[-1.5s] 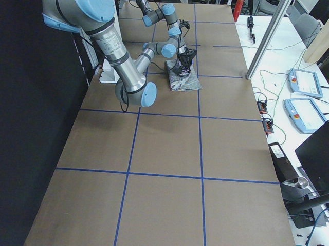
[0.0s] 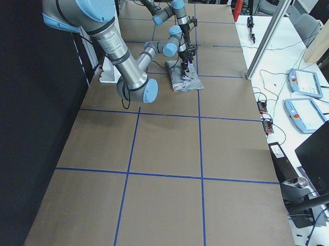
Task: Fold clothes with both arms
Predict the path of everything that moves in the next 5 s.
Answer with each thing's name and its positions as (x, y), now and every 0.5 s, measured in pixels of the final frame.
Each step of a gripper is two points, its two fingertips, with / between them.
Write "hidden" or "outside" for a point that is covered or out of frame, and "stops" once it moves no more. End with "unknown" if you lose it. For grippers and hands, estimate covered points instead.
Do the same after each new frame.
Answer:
robot's right gripper: (191, 64)/(188, 72) (181, 67)/(181, 75) (181, 70)/(182, 77) (191, 71)/(192, 77) (207, 72)/(208, 77) (205, 65)/(206, 71) (193, 69)/(195, 74) (190, 73)/(191, 77) (191, 77)/(192, 78) (193, 78)/(193, 78) (204, 81)/(204, 81)

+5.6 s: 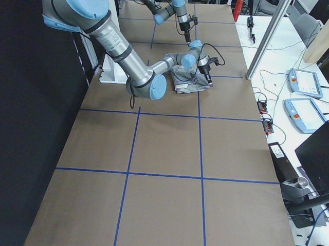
robot's left gripper: (190, 43)/(189, 47) (190, 43)/(189, 48) (189, 44)/(189, 48) (189, 44)/(189, 48) (189, 44)/(189, 48) (189, 44)/(189, 48) (189, 44)/(189, 48) (190, 46)/(190, 50) (195, 53)/(197, 56) (198, 58)/(199, 59) (197, 59)/(198, 61)
robot's right gripper: (211, 87)/(211, 87) (209, 77)/(211, 81) (202, 71)/(203, 78) (199, 78)/(199, 80) (199, 80)/(199, 80) (204, 81)/(204, 81) (206, 82)/(206, 83) (208, 70)/(208, 76) (207, 68)/(209, 76) (207, 70)/(208, 78) (207, 71)/(208, 79)

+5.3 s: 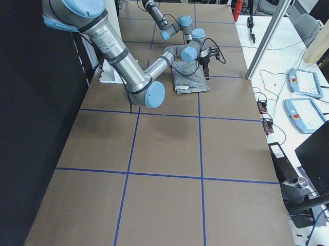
robot's left gripper: (196, 60)/(197, 62) (195, 61)/(196, 62) (196, 60)/(196, 60) (198, 56)/(198, 56) (199, 55)/(199, 55) (201, 47)/(201, 50) (198, 26)/(196, 32) (196, 4)/(191, 10) (190, 0)/(186, 5) outside outside
robot's right gripper: (207, 72)/(208, 80) (207, 72)/(208, 80) (207, 72)/(208, 80) (207, 73)/(208, 81) (207, 73)/(208, 81) (209, 73)/(210, 82) (210, 89)/(215, 99) (205, 119)/(212, 131) (187, 150)/(192, 166) (181, 165)/(181, 184) (180, 159)/(179, 177)

